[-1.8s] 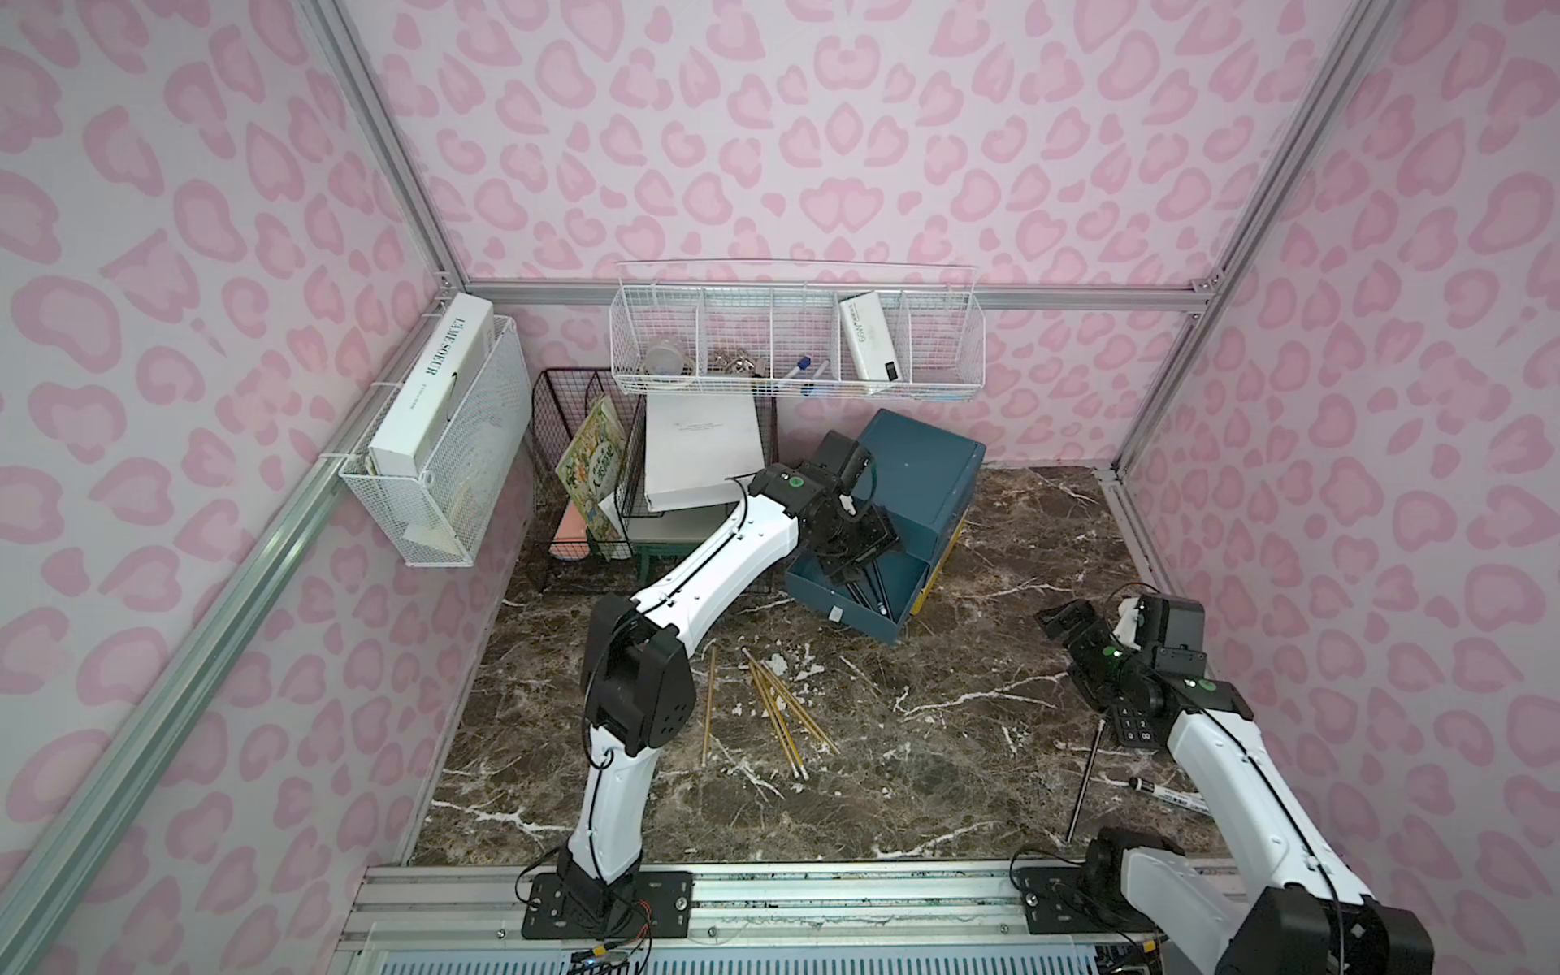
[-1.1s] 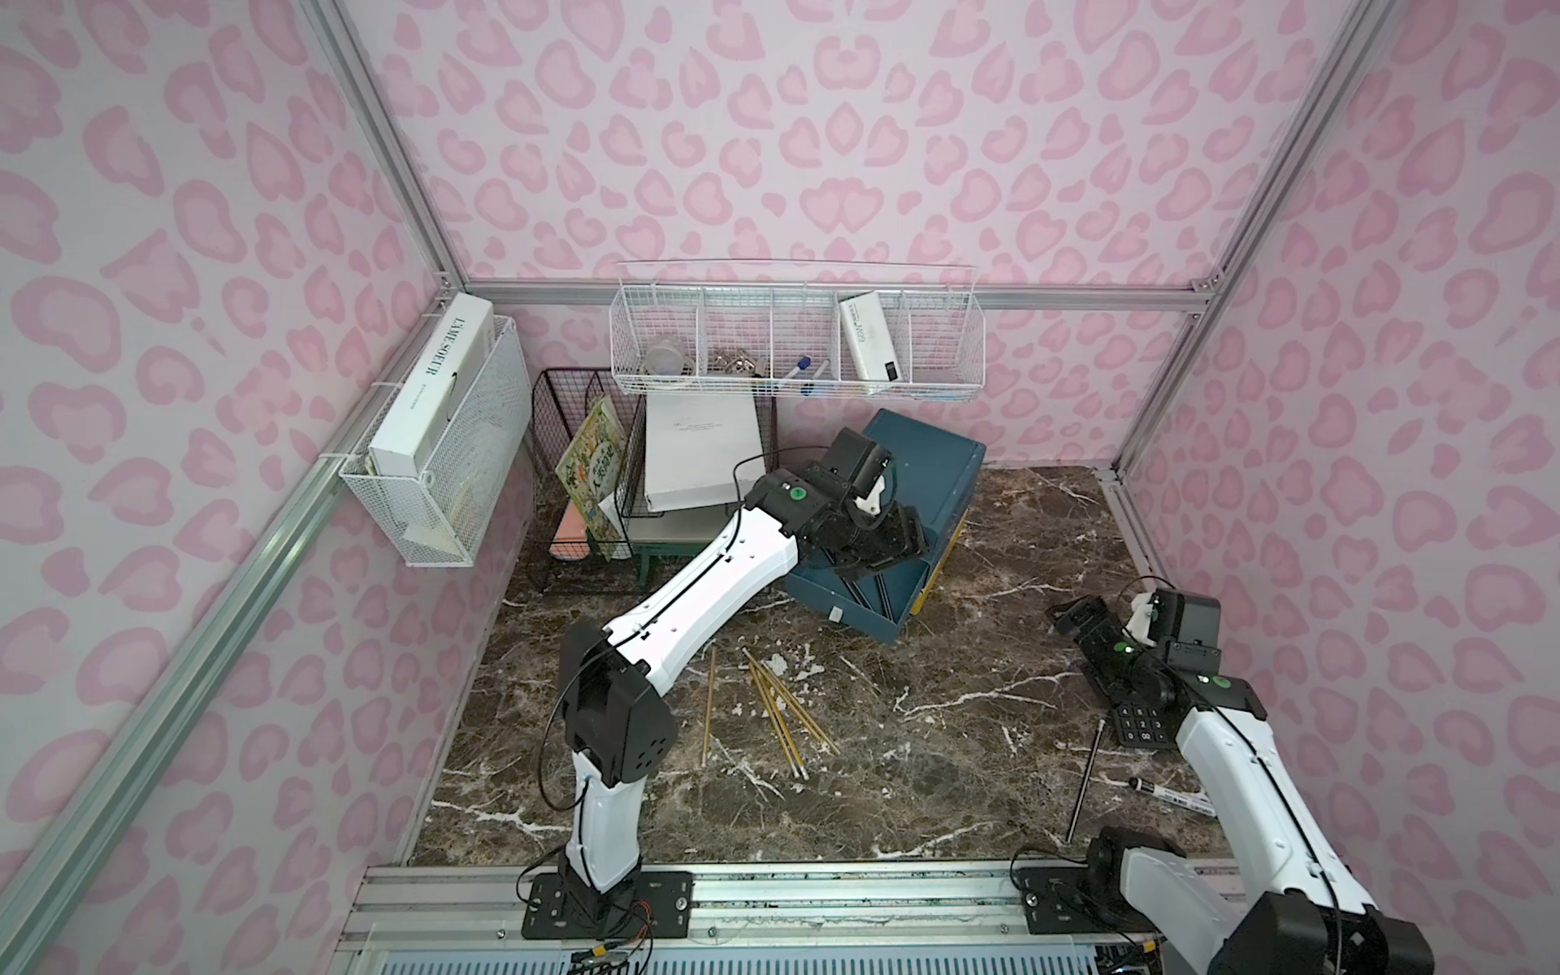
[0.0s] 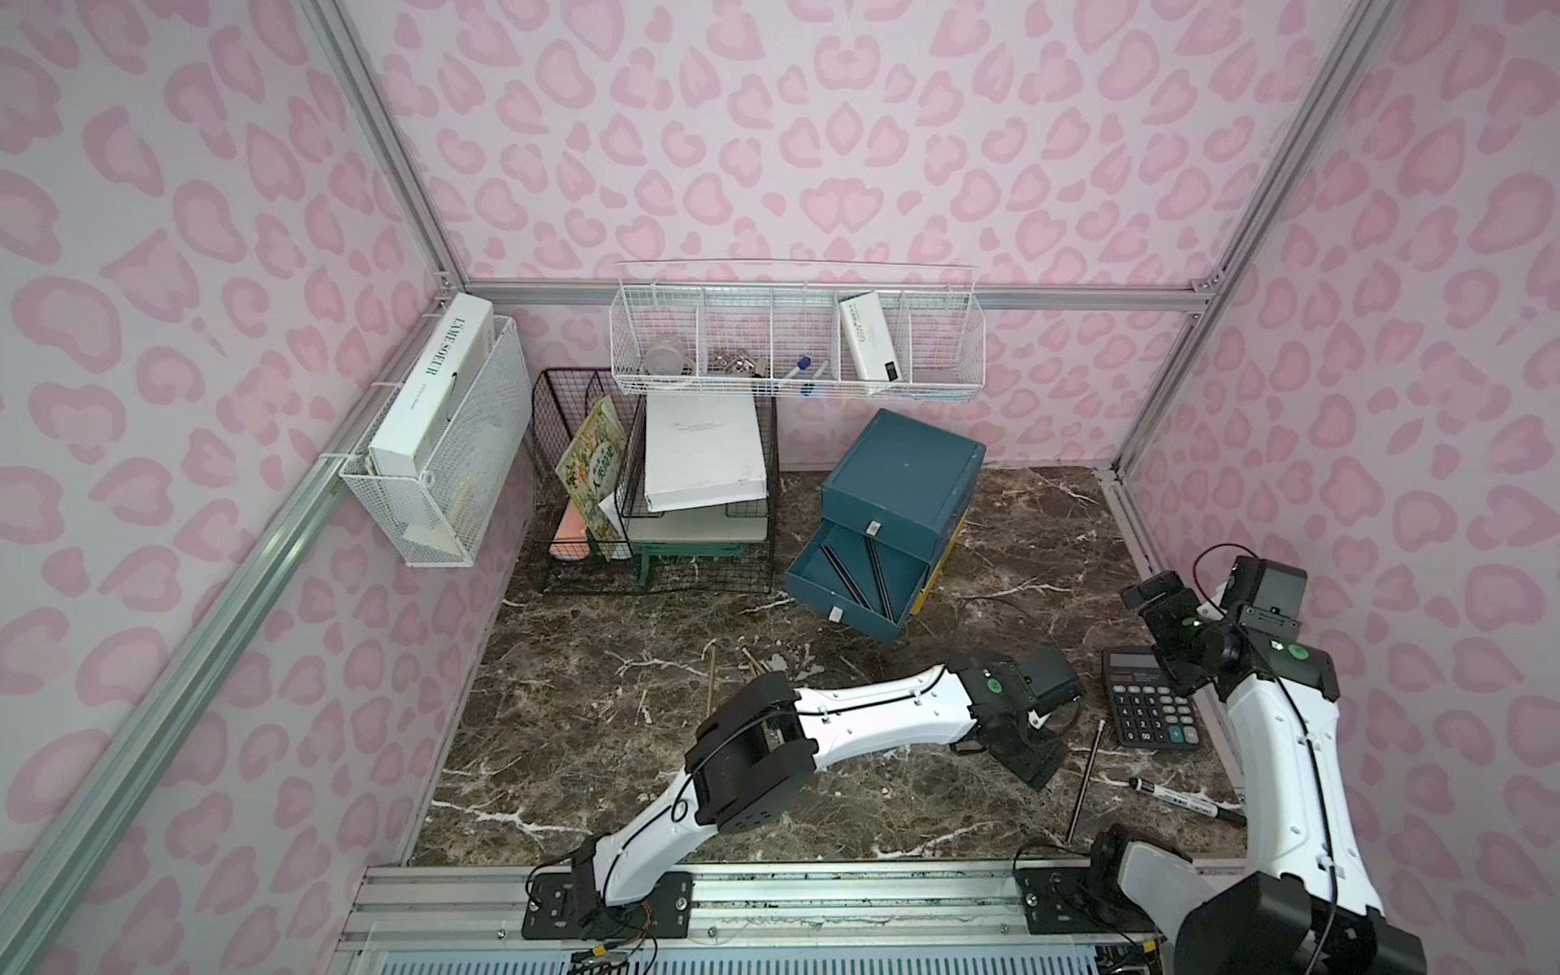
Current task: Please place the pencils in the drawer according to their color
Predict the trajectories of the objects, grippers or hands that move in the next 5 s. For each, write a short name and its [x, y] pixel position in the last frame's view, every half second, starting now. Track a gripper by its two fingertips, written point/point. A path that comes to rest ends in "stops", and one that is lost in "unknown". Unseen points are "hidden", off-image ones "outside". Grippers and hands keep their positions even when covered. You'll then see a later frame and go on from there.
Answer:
black pencil: [1085, 780] [1085, 780] hidden hidden hidden hidden [1016, 758] [956, 732] [933, 684] [899, 645] [884, 617]
left gripper: [1038, 787]/[1063, 760] [1060, 821]/[1085, 795] [1070, 836]/[1097, 812] [1065, 826]/[1080, 816] [1052, 799]/[1066, 792] [1038, 785]/[1053, 778] [1016, 778]/[1031, 770] [963, 762]/[977, 755] [938, 711]/[953, 703] [899, 659]/[914, 652] [874, 624]/[887, 617]
right gripper: [1121, 590]/[1133, 614] [1124, 597]/[1136, 622] [1116, 604]/[1129, 629] [1114, 601]/[1126, 625] [1112, 596]/[1124, 620] [1111, 595]/[1124, 619] [1111, 595]/[1124, 619] [1100, 596]/[1112, 621] [1066, 604]/[1079, 628] [1040, 614]/[1052, 639] [1028, 615]/[1040, 639]

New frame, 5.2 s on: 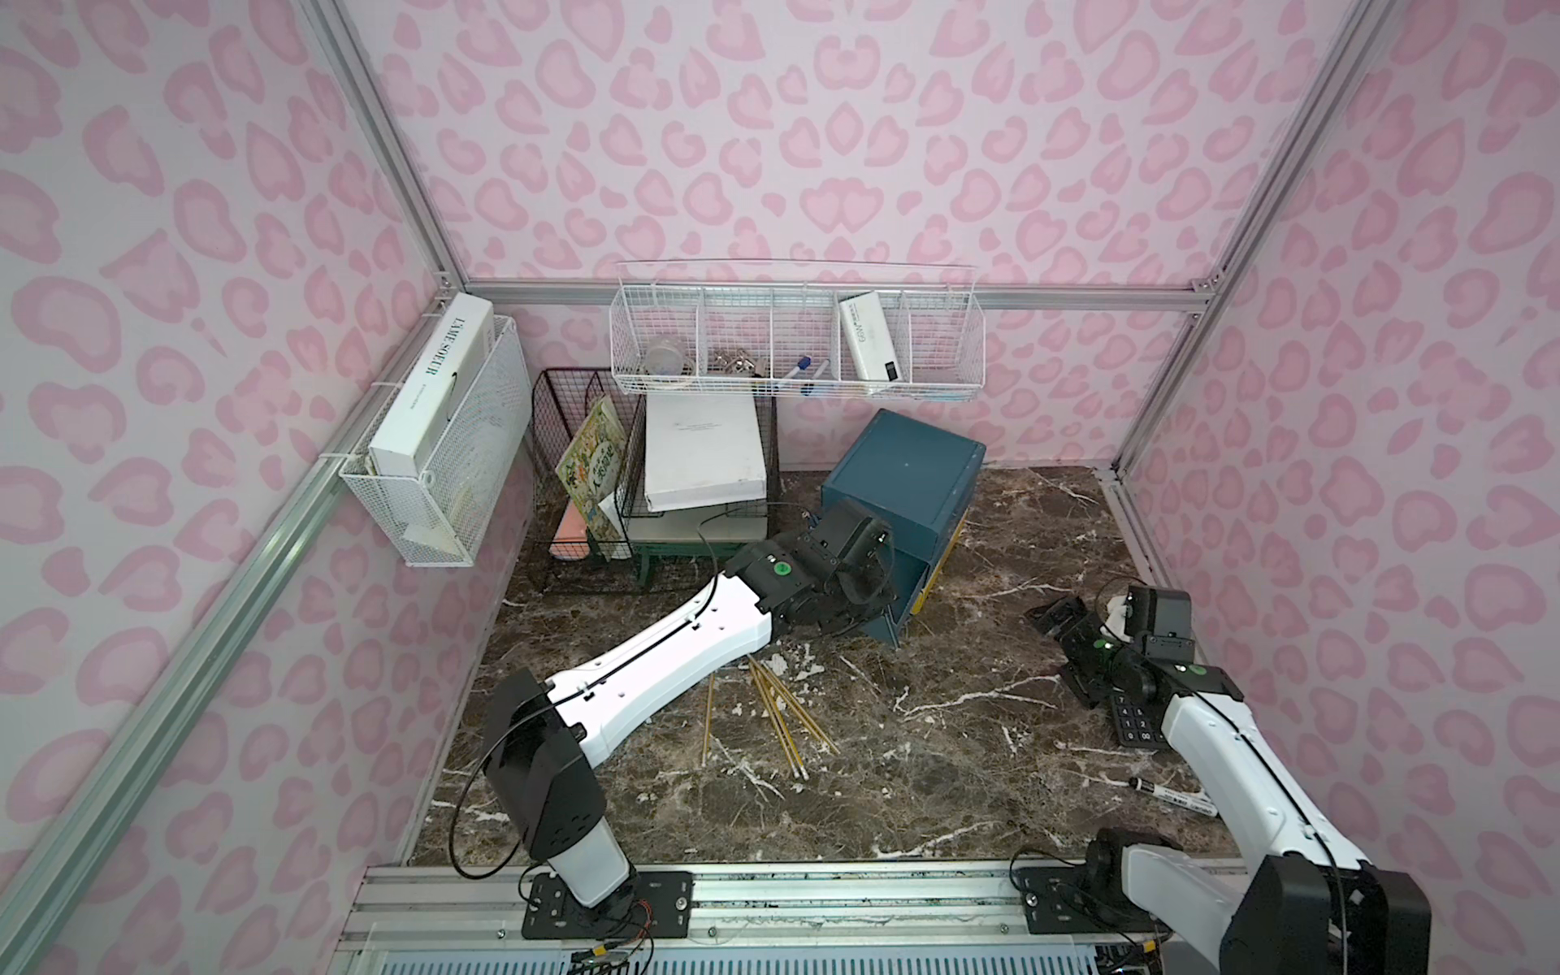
black pencil: [885, 607] [880, 591] [879, 584] [877, 580] [877, 580] [877, 580] [877, 580] [880, 575] [882, 570] hidden hidden
teal drawer: [858, 578] [858, 578] [858, 578] [858, 578] [858, 578] [858, 578] [858, 578] [862, 574] [870, 564] [880, 551] [882, 549]
left gripper: [870, 614]/[882, 607] [864, 598]/[877, 590] [859, 590]/[874, 582] [850, 592]/[871, 576] [846, 590]/[875, 568] [838, 599]/[863, 580] [830, 608]/[851, 592] [834, 609]/[852, 599] [847, 607]/[864, 600] [863, 601]/[878, 593] [859, 592]/[874, 585]

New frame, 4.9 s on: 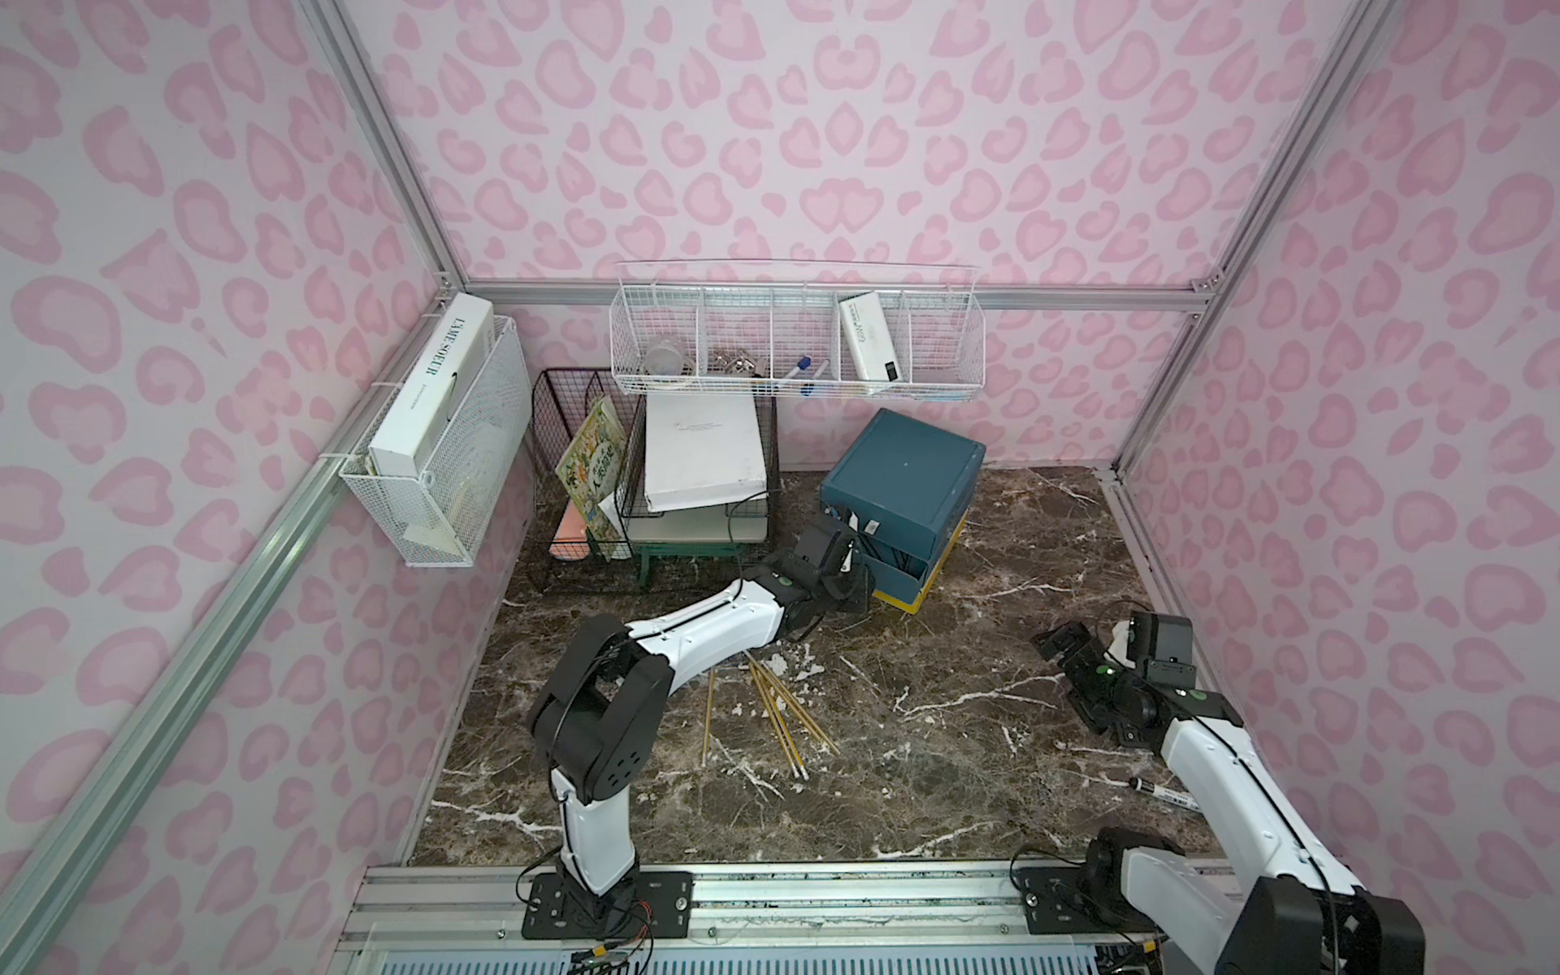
left gripper: [856, 595]/[870, 587] [873, 580]/[887, 573] [892, 583]/[907, 575] [897, 589]/[912, 582] [890, 599]/[906, 592] [862, 607]/[885, 599] [860, 604]/[885, 597] [868, 595]/[892, 595] stops

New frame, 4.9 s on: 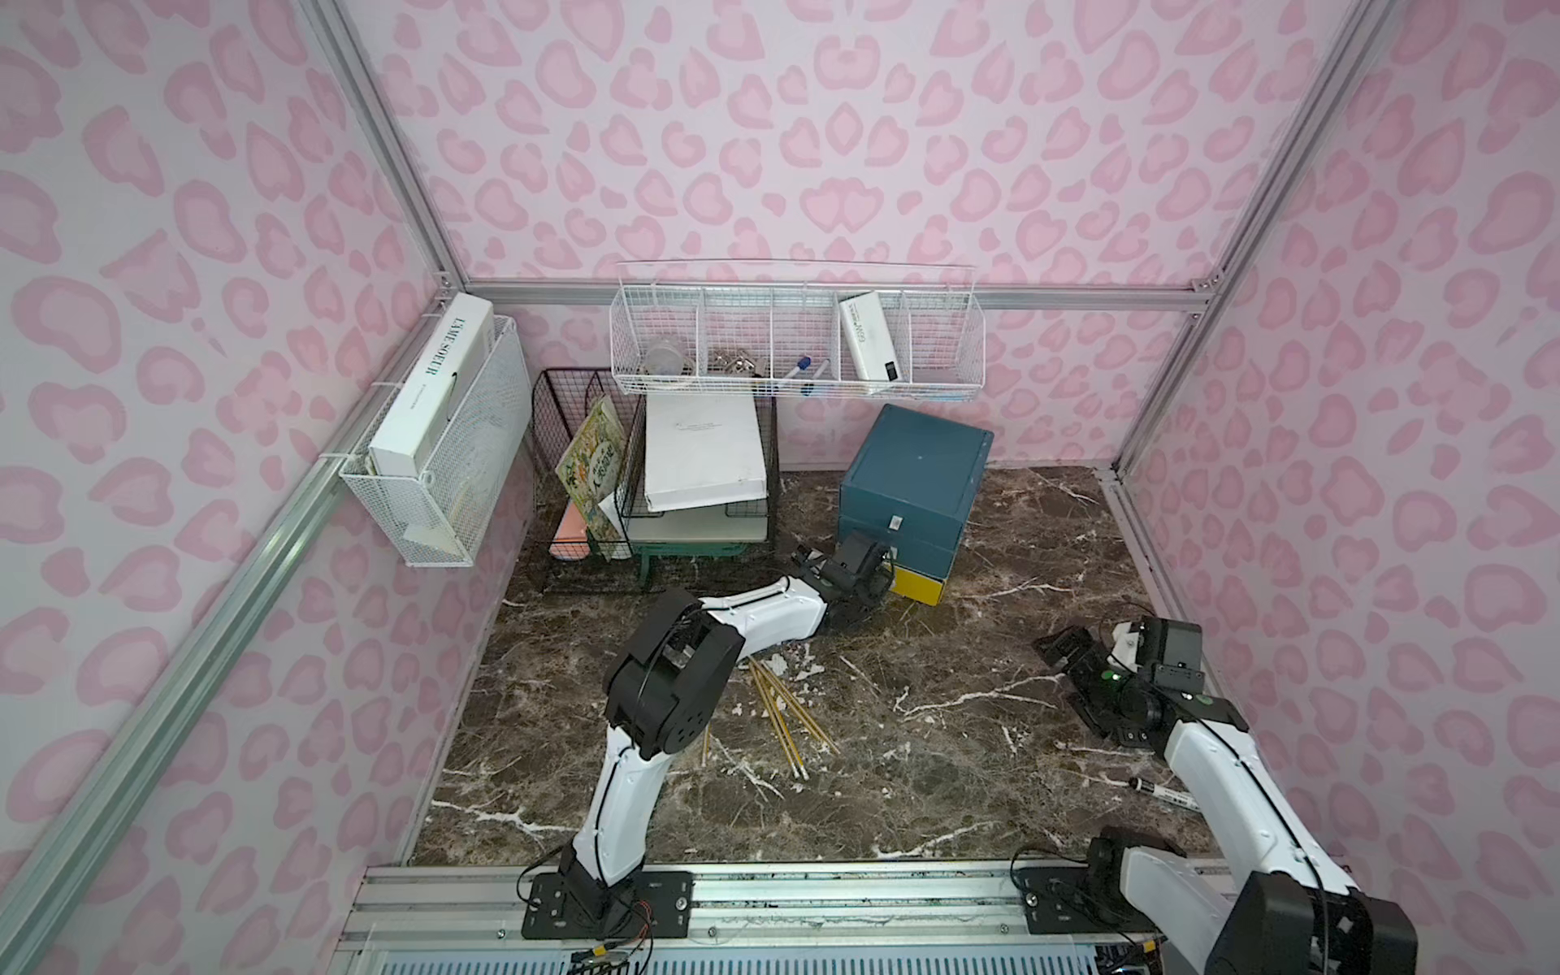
yellow drawer: [899, 575] [899, 575] [899, 575] [899, 575] [892, 581] [882, 594] [879, 600] stops
left gripper: [873, 585]/[887, 587] [870, 590]/[885, 592] [874, 586]/[887, 588] [877, 585]/[889, 587] [874, 593]/[886, 595] [859, 620]/[871, 623] [848, 647]/[866, 645] [838, 672]/[863, 665] [828, 697]/[861, 686] [836, 748]/[877, 736] [831, 763]/[875, 743]

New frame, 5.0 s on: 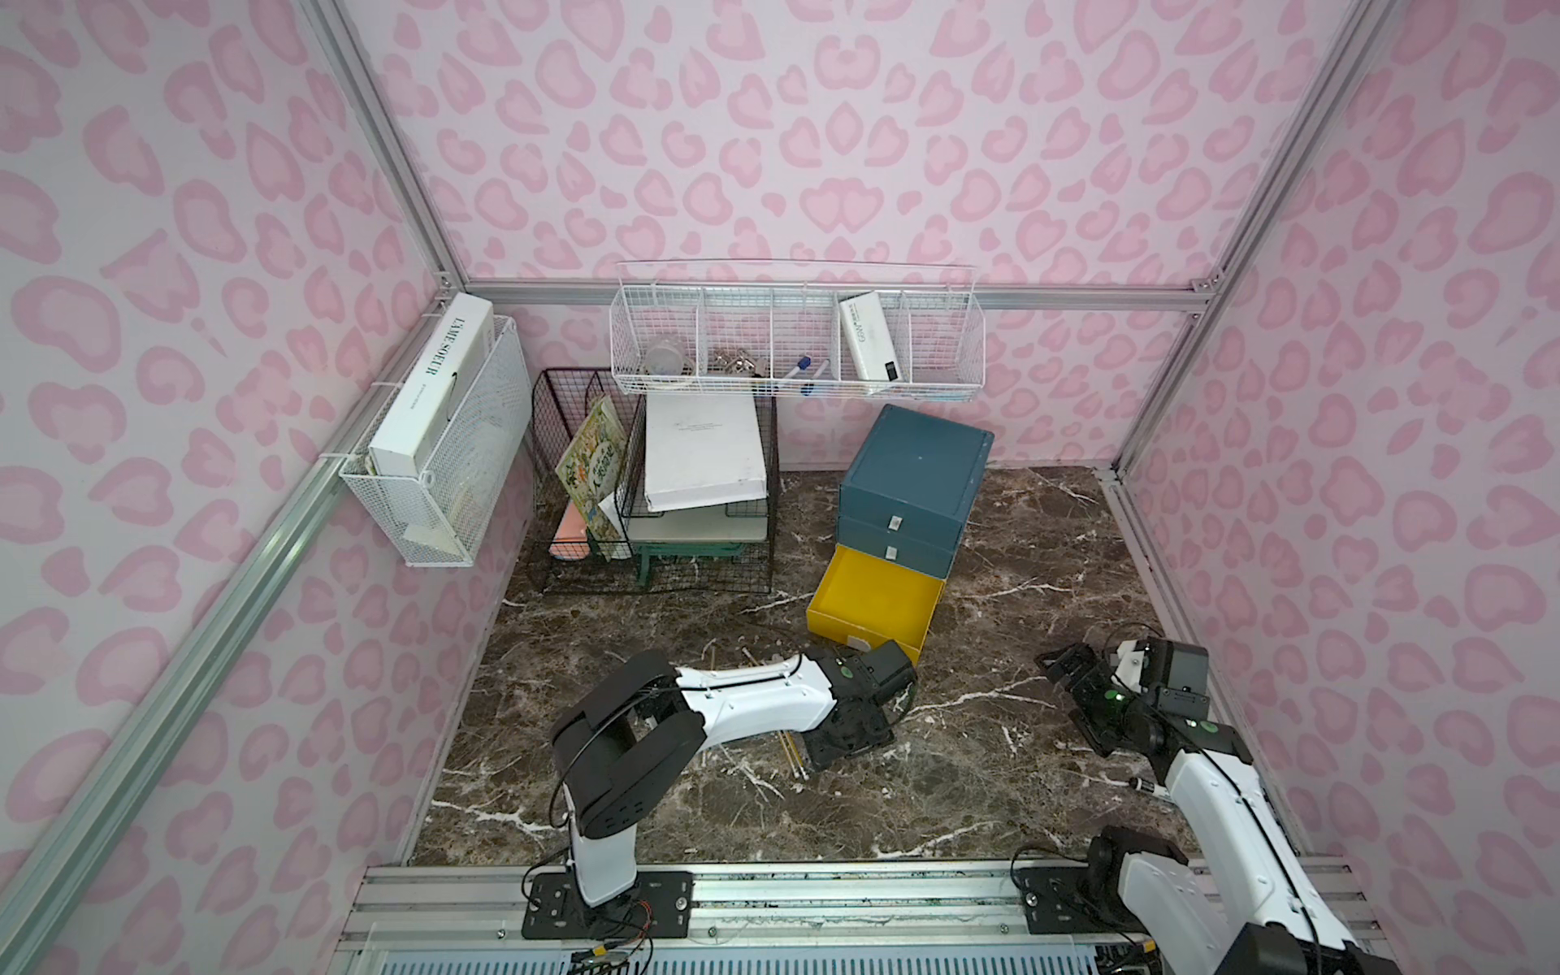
yellow pencil: hidden hidden hidden hidden hidden [824, 717] [847, 687] [866, 655] [882, 623] [885, 607] [885, 605]
left gripper: [831, 763]/[875, 743] [821, 753]/[863, 736] [813, 743]/[848, 728] [804, 733]/[834, 721] [808, 731]/[825, 723] [819, 733]/[834, 726] [845, 706]/[859, 699] [862, 669]/[877, 662] [877, 632]/[892, 624] [880, 612]/[895, 605] [876, 609]/[902, 594]

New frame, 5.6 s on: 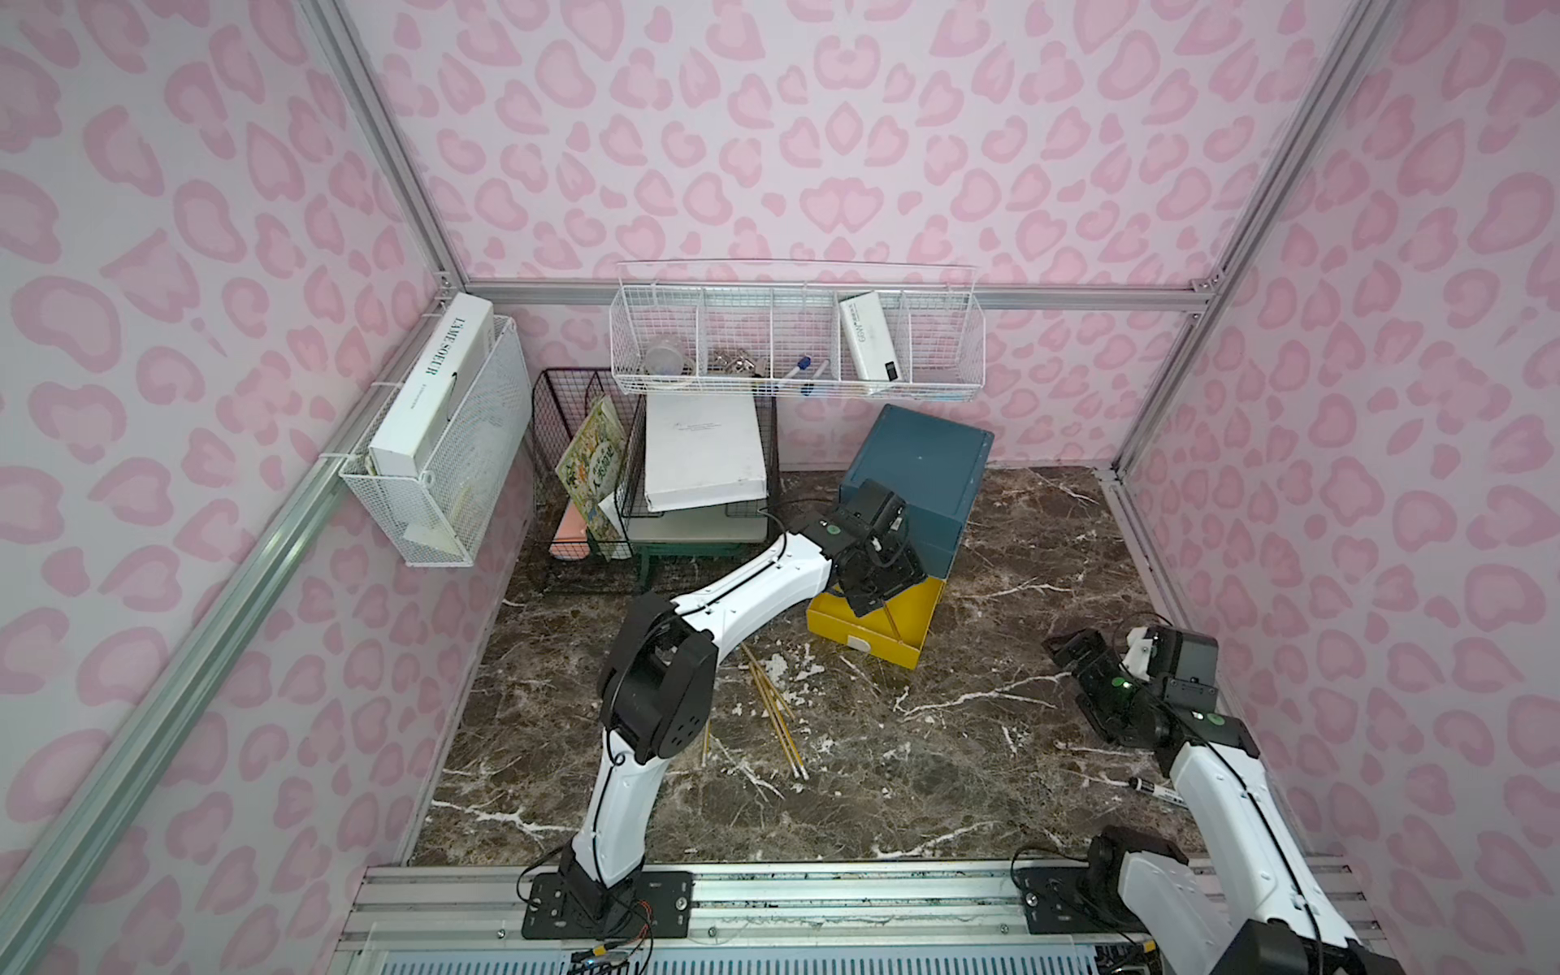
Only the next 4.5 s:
yellow pencil: [768, 697] [768, 697] [768, 697] [768, 697] [768, 697] [768, 697] [768, 697] [768, 685] [781, 671] [809, 661]
left gripper: [870, 609]/[914, 583] [856, 624]/[903, 601] [787, 673]/[834, 656] [750, 701]/[798, 685] [747, 681]/[790, 665] [742, 671]/[779, 659] [743, 666]/[772, 658] [751, 663]/[768, 658] [771, 649]/[785, 644] [796, 636]/[811, 631]

